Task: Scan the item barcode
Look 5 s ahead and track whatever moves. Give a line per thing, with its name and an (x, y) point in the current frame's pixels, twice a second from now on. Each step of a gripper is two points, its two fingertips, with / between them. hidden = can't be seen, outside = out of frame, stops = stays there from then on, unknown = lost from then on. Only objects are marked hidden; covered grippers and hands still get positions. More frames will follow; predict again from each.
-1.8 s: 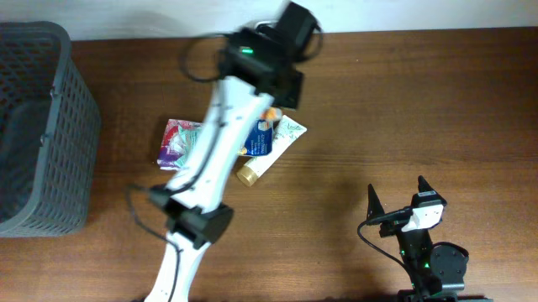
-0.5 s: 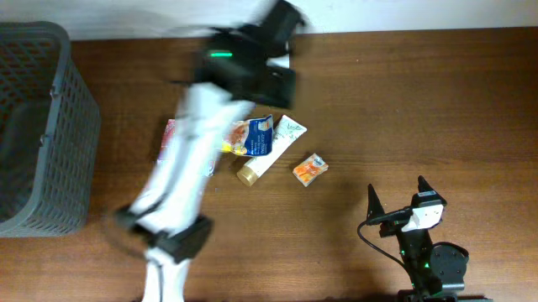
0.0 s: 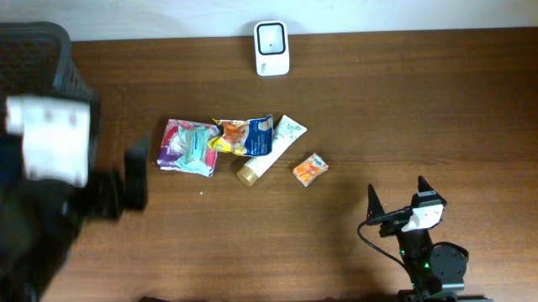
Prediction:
small orange packet: (310, 169) (310, 169) (310, 169) (309, 170) (309, 170) (307, 170) (305, 170) (299, 151) (296, 125) (319, 101) (322, 92)
robot's left gripper: (70, 125)/(148, 136) (146, 173)/(197, 195) (151, 157)/(199, 173) stops
robot's right gripper: (372, 186)/(415, 178) (347, 203)/(371, 189) (338, 213)/(350, 203) (323, 174)/(346, 179) (314, 171)/(328, 180) (309, 169)/(319, 176) (312, 172)/(315, 174) (303, 158)/(303, 158) (295, 129)/(295, 129) (332, 98)/(332, 98) (325, 98)/(325, 98)

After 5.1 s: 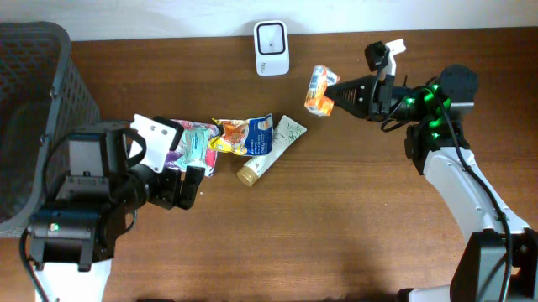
small orange packet: (321, 91) (330, 91) hidden (277, 42) (269, 40) (272, 34) (273, 33) hidden hidden hidden hidden
robot's right gripper: (326, 93)/(326, 93) (336, 93)/(337, 93) (304, 28)/(304, 28) (275, 36)/(275, 36) (263, 42)/(263, 42) (273, 31)/(273, 31) (269, 30)/(269, 30) (267, 27)/(267, 27) (266, 34)/(266, 34) (269, 35)/(269, 35) (384, 18)/(384, 18)

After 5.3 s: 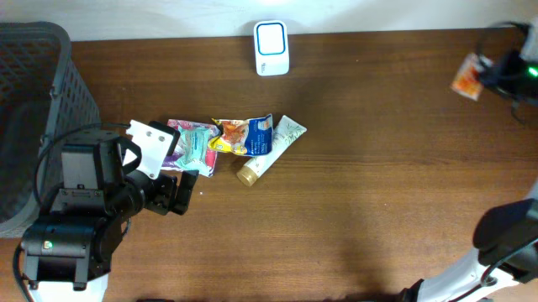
small orange packet: (471, 76) (472, 154) (472, 163) (472, 169) stops
white tube with gold cap: (272, 150) (272, 150) (272, 150) (272, 150) (286, 146) (293, 141) (285, 144) (283, 148) (279, 145) (273, 139) (269, 137)
robot's right gripper: (474, 74)/(474, 74) (476, 154)/(476, 154) (424, 98)/(451, 113) (246, 164)/(270, 164) (268, 180)/(286, 182) (299, 166)/(312, 166) (299, 129)/(314, 130) (276, 164)/(308, 162) (267, 171)/(290, 170) (273, 175)/(282, 173) (281, 144)/(281, 143)

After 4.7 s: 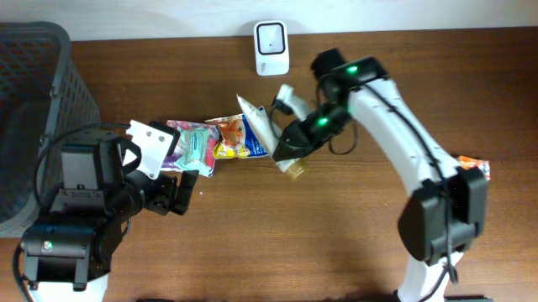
white tube with gold cap: (271, 137) (268, 138) (313, 165) (316, 167) (319, 148) (322, 129) (327, 109) (344, 91) (352, 78) (304, 105) (263, 69)
robot's left gripper: (146, 157)/(195, 175) (146, 157)/(195, 175) (147, 157)/(195, 176) (147, 157)/(195, 176) (146, 157)/(195, 176) (147, 157)/(195, 175) (147, 157)/(195, 176) (144, 161)/(193, 179) (144, 160)/(193, 179) (145, 142)/(195, 161) (150, 138)/(199, 157)
robot's right gripper: (276, 159)/(281, 156) (281, 142)/(281, 142) (311, 163)/(311, 163) (312, 170)/(330, 157) (316, 179)/(323, 173) (302, 153)/(302, 153) (317, 113)/(317, 114) (352, 72)/(352, 73) (348, 81)/(348, 81) (297, 132)/(297, 132) (264, 50)/(264, 50)

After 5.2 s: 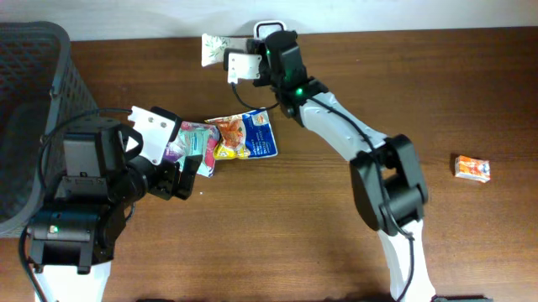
white tube with gold cap: (248, 50) (256, 41) (254, 35) (288, 34) (460, 78) (484, 120) (461, 125) (456, 125) stops
robot's left gripper: (151, 140)/(199, 159) (151, 141)/(199, 160) (151, 142)/(199, 161) (151, 143)/(199, 163) (151, 144)/(199, 164) (151, 144)/(199, 164) (151, 144)/(199, 164) (151, 144)/(199, 164) (130, 143)/(182, 158) (96, 157)/(158, 167) (96, 157)/(158, 167)
robot's right gripper: (248, 45)/(248, 45) (254, 32)/(254, 32) (257, 36)/(257, 36) (264, 31)/(264, 31) (465, 83)/(465, 83) (485, 141)/(486, 142) (452, 118)/(461, 135) (329, 93)/(351, 91) (255, 149)/(269, 128) (233, 166)/(243, 140) (242, 149)/(245, 143)

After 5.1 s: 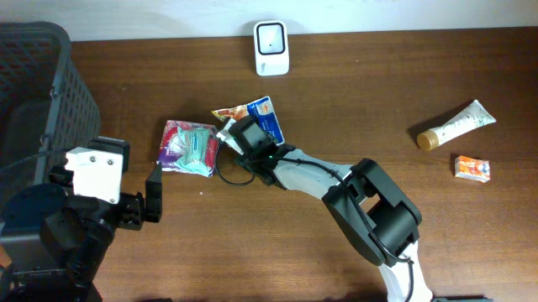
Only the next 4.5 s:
blue and yellow snack pouch: (250, 127) (246, 145) (246, 144) (254, 144) (274, 113) (334, 93) (335, 100) hidden (257, 111) (258, 110)
robot's right gripper: (248, 142)/(248, 142) (244, 143)/(246, 141) (228, 181)/(238, 151) (228, 148)/(228, 148) (269, 114)/(269, 114) (333, 83)/(333, 83) (335, 96)/(335, 95) (295, 61)/(295, 61) (274, 85)/(282, 72) (245, 135)/(265, 112)

